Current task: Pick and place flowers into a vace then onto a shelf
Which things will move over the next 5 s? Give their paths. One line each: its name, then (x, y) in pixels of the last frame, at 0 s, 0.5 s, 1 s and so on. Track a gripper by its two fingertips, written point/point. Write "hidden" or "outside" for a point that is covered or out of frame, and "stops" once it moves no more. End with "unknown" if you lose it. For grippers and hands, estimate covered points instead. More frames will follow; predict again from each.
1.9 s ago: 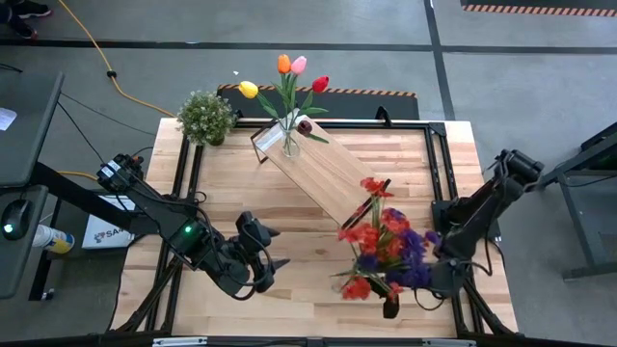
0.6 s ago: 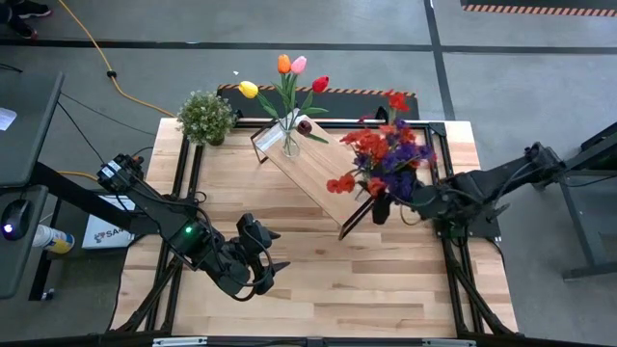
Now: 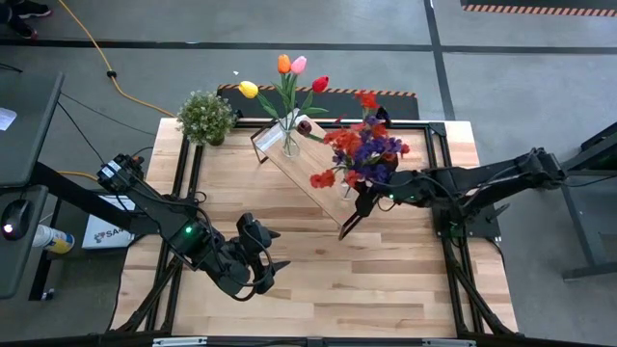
robot's left gripper: (279, 235)/(290, 263) (280, 235)/(290, 262) (280, 235)/(290, 263) (279, 235)/(290, 263) (279, 235)/(290, 263) (279, 234)/(289, 262) (277, 234)/(288, 262) (269, 231)/(280, 258) (257, 218)/(269, 245) (232, 197)/(244, 223) (211, 189)/(222, 213)
robot's right gripper: (345, 177)/(351, 168) (341, 180)/(348, 170) (340, 183)/(347, 171) (339, 185)/(348, 171) (339, 191)/(349, 172) (345, 199)/(355, 181) (354, 210)/(359, 191) (383, 222)/(381, 202) (420, 208)/(414, 188) (446, 189)/(438, 170) (464, 178)/(454, 159)

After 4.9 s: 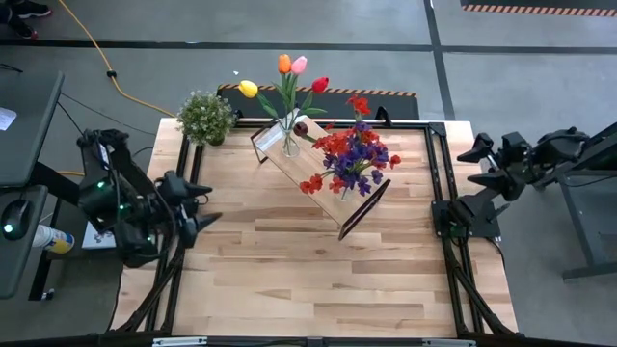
robot's left gripper: (213, 190)/(224, 215) (209, 185)/(218, 204) (217, 191)/(224, 208) (225, 200)/(231, 215) (232, 199)/(241, 211) (247, 191)/(256, 204) (241, 175)/(247, 191) (231, 170)/(237, 187) stops
robot's right gripper: (465, 179)/(454, 160) (461, 175)/(452, 156) (460, 170)/(454, 150) (459, 167)/(454, 147) (458, 168)/(453, 148) (458, 169)/(453, 149) (457, 169)/(452, 150) (446, 175)/(442, 155) (425, 201)/(418, 181) (411, 215)/(403, 196) (396, 211)/(394, 193)

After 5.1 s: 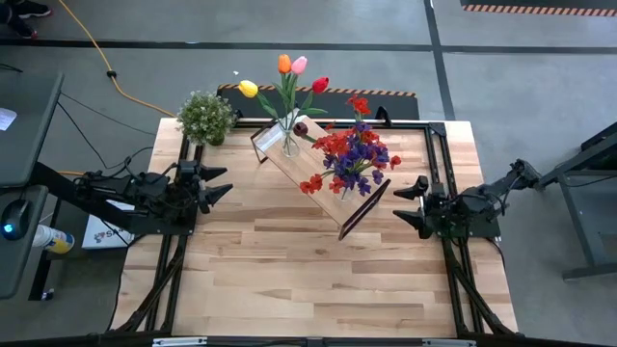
robot's left gripper: (227, 170)/(233, 186) (227, 169)/(233, 186) (225, 167)/(233, 185) (234, 174)/(242, 193) (240, 186)/(242, 207) stops

